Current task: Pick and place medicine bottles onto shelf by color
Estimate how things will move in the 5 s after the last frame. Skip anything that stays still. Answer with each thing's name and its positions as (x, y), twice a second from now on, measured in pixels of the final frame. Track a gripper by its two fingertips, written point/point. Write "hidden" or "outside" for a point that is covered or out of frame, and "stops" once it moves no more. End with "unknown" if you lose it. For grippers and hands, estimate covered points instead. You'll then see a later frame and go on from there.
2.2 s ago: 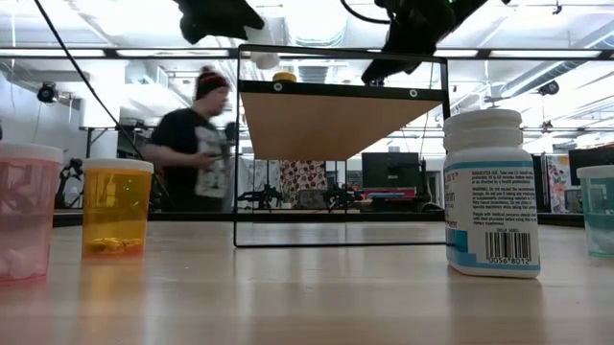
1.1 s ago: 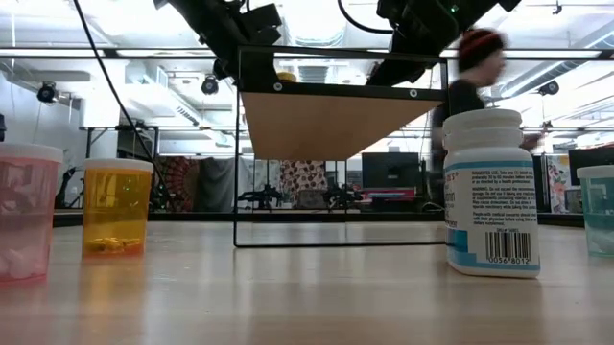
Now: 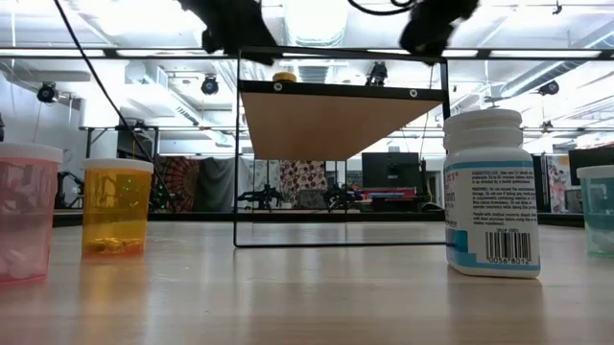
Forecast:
teal pill bottle: (604, 211) (604, 211) (604, 211) (604, 211) (604, 211) (603, 211) (602, 193) (503, 82) (413, 34) hidden hidden
robot's left gripper: (272, 60)/(279, 54) (284, 23)/(289, 15) (284, 23)/(289, 14) (284, 22)/(288, 14) (284, 22)/(288, 14) (284, 22)/(288, 14) (284, 22)/(288, 14) (283, 18)/(286, 11) (278, 30)/(280, 26) (260, 21)/(261, 16) (252, 16)/(253, 10)
robot's right gripper: (409, 45)/(409, 45) (477, 29)/(477, 29) (585, 34)/(538, 68) outside/(576, 164) (608, 180)/(565, 188) (600, 187)/(571, 191) (596, 166)/(571, 172) (488, 68)/(485, 73) (401, 28)/(401, 34) (336, 91)/(339, 93) (333, 114)/(336, 116)

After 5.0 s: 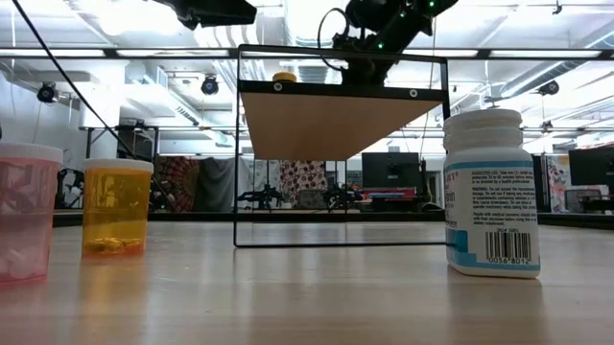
amber pill bottle: (116, 208) (116, 208) (116, 208) (116, 208) (116, 208) (116, 208) (116, 208) (117, 205) (118, 199) (120, 193) (141, 160)
robot's left gripper: (252, 16)/(253, 10) (253, 16)/(254, 10) (258, 26)/(260, 15) (220, 38)/(216, 14) (195, 40)/outside (134, 91)/(116, 41) (151, 116)/(125, 96) (138, 156)/(108, 143) (135, 175)/(105, 164) (132, 173)/(111, 166) (139, 108)/(118, 90)
robot's right gripper: (333, 114)/(336, 116) (331, 121)/(337, 125) (335, 88)/(341, 94) (356, 24)/(356, 37) (371, 8)/(364, 23) (370, 15)/(363, 28) (371, 18)/(364, 31) (377, 41)/(369, 52) (378, 48)/(370, 59) stops

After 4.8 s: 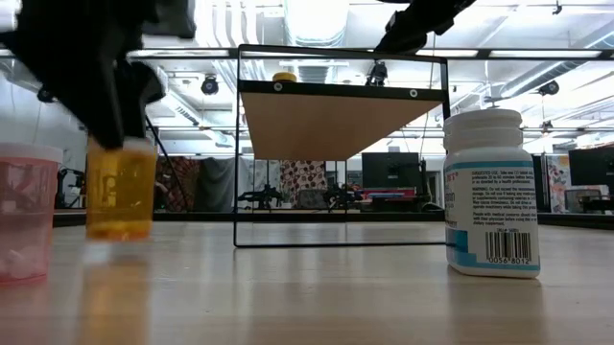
amber pill bottle: (121, 189) (170, 116) (220, 43) (252, 32) (273, 62) (287, 81) stops
robot's left gripper: (138, 155)/(118, 144) (146, 31)/(127, 1) outside (280, 31)/(281, 19) (285, 78)/(290, 68) (286, 78)/(292, 65) (291, 43)/(294, 25) outside outside outside outside
robot's right gripper: (379, 51)/(370, 62) (380, 52)/(372, 63) (381, 52)/(372, 63) (382, 53)/(372, 63) (388, 58)/(378, 69) (389, 60)/(379, 70) outside/(406, 17) outside outside outside (481, 30)/(453, 67)

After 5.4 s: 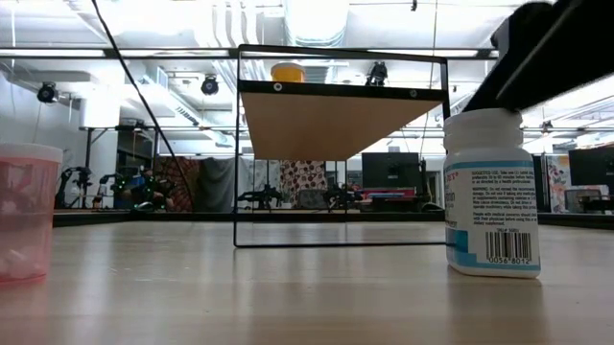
white bottle with blue label: (490, 194) (495, 193) (521, 116) (555, 2) hidden (346, 52) (343, 95) (345, 100) stops
robot's right gripper: (478, 127)/(451, 137) (467, 154)/(453, 154) (510, 63)/(476, 89) outside outside (345, 35)/(339, 42) (341, 81)/(336, 86) (343, 84)/(336, 89) (344, 88)/(337, 94) (344, 60)/(336, 71) outside

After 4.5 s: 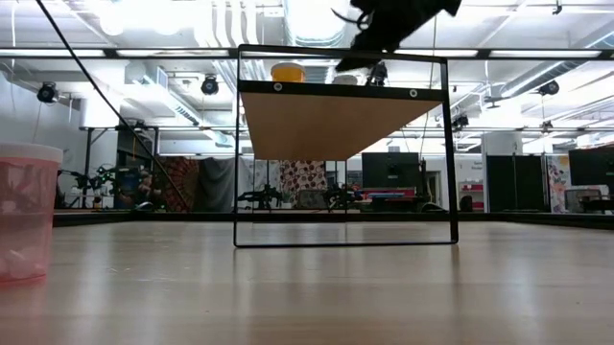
pink pill bottle: (17, 213) (17, 213) (17, 213) (17, 213) (17, 213) (17, 213) (17, 213) (17, 213) (33, 138) (52, 44) (155, 8)
robot's left gripper: outside outside outside outside (37, 90)/outside (40, 158)/outside (73, 156)/(1, 131) (69, 186)/outside (40, 178)/(6, 170) (83, 33)/(62, 4) outside
robot's right gripper: (344, 60)/(336, 71) outside outside outside outside outside outside outside outside outside outside

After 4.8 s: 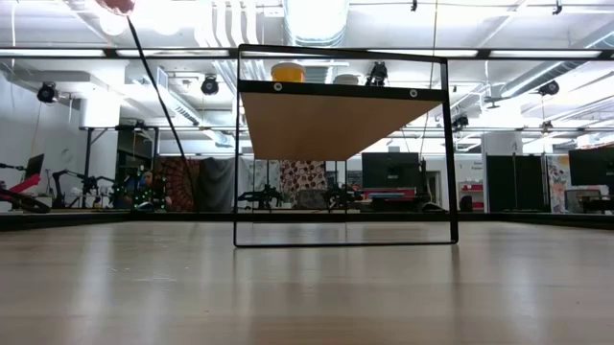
pink pill bottle: (115, 1) (215, 19) (268, 48) (288, 63) stops
robot's left gripper: outside (239, 5)/outside (275, 45)/(274, 36) (291, 61)/(289, 52) (294, 60)/(293, 50) (293, 64)/(290, 46) (282, 33)/(276, 9) outside outside outside outside
robot's right gripper: outside outside outside outside outside outside outside/(573, 51) outside outside outside outside

